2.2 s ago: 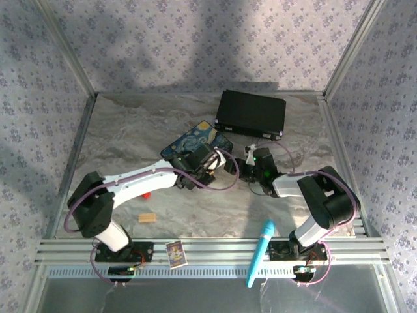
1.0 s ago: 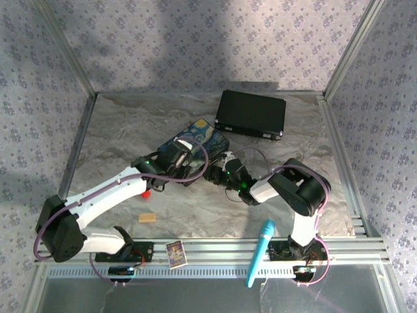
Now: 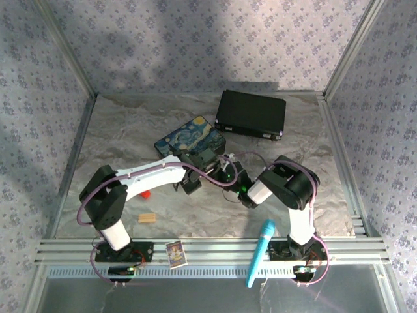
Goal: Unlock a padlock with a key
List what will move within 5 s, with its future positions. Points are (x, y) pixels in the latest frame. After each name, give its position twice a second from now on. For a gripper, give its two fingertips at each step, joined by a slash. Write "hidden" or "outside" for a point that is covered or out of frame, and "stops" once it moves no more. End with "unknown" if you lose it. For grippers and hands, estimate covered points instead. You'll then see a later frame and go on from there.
Starry Night painted box: (190, 147) (189, 147) (187, 146) (185, 147) (182, 148) (182, 147) (182, 147) (186, 147) (192, 147) (189, 149) (187, 151)
brass padlock with key: (206, 168) (206, 168) (207, 168) (206, 167) (201, 166) (198, 166) (199, 166) (205, 162) (212, 157) (212, 160) (212, 163)
robot's left gripper: (175, 166)/(183, 180) (174, 166)/(181, 175) (174, 166)/(181, 176) (175, 167)/(182, 176) (172, 166)/(181, 173) (151, 145)/(169, 151) (159, 132)/(177, 137) (170, 130)/(183, 136) (175, 128)/(187, 136) (176, 131)/(188, 139) (173, 131)/(186, 140)
robot's right gripper: (203, 169)/(206, 170) (198, 167)/(202, 169) (210, 159)/(211, 161) (202, 158)/(206, 161) (198, 162)/(200, 163) (193, 163)/(202, 163) (195, 165)/(202, 164) (207, 160)/(210, 161) (213, 156)/(213, 157) (218, 155)/(218, 155) (215, 158)/(215, 158)

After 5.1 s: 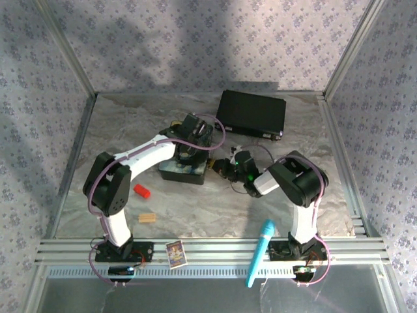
Starry Night painted box: (186, 151) (185, 151) (185, 150) (186, 149) (188, 148) (192, 148) (195, 147) (196, 147) stops
brass padlock with key: (212, 164) (206, 170) (204, 173) (203, 175) (203, 176) (203, 176) (203, 175) (202, 175) (203, 175) (204, 174) (208, 172)
robot's left gripper: (171, 132)/(185, 141) (173, 152)/(186, 162) (171, 159)/(182, 168) (171, 159)/(182, 168) (167, 156)/(180, 164) (168, 155)/(180, 164) (170, 156)/(182, 165) (170, 156)/(182, 165) (171, 154)/(183, 164) (181, 151)/(188, 164) (182, 153)/(188, 165)
robot's right gripper: (211, 163)/(212, 163) (205, 168)/(205, 168) (198, 167)/(198, 167) (198, 172)/(198, 172) (200, 182)/(200, 182) (214, 175)/(218, 178) (207, 171)/(212, 172) (204, 168)/(207, 169) (206, 170)/(206, 170) (207, 169)/(207, 169) (214, 164)/(214, 164)

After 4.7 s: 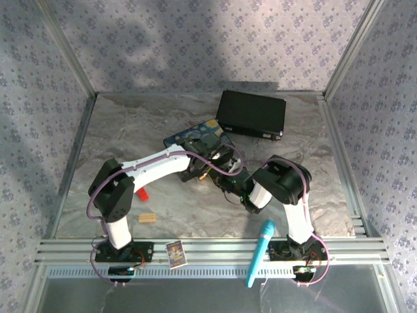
Starry Night painted box: (199, 148) (199, 148) (199, 148) (199, 147) (199, 144) (198, 143) (197, 142) (195, 141) stops
brass padlock with key: (205, 174) (210, 171) (217, 170) (223, 171) (239, 179) (261, 186) (257, 187) (254, 189) (251, 190) stops
robot's left gripper: (182, 152)/(188, 164) (182, 153)/(188, 165) (182, 153)/(188, 165) (180, 149)/(188, 163) (176, 143)/(190, 158) (173, 152)/(192, 166) (167, 158)/(184, 172) (158, 156)/(176, 168) (148, 155)/(168, 164) (131, 155)/(156, 157) (96, 163)/(119, 155)
robot's right gripper: (207, 168)/(207, 168) (214, 164)/(214, 164) (224, 161)/(224, 161) (224, 167)/(224, 167) (240, 170)/(240, 170) (268, 181)/(268, 181) (261, 189)/(261, 189) (253, 183)/(253, 183) (246, 180)/(250, 181) (247, 153)/(268, 157) (289, 150)/(311, 156)

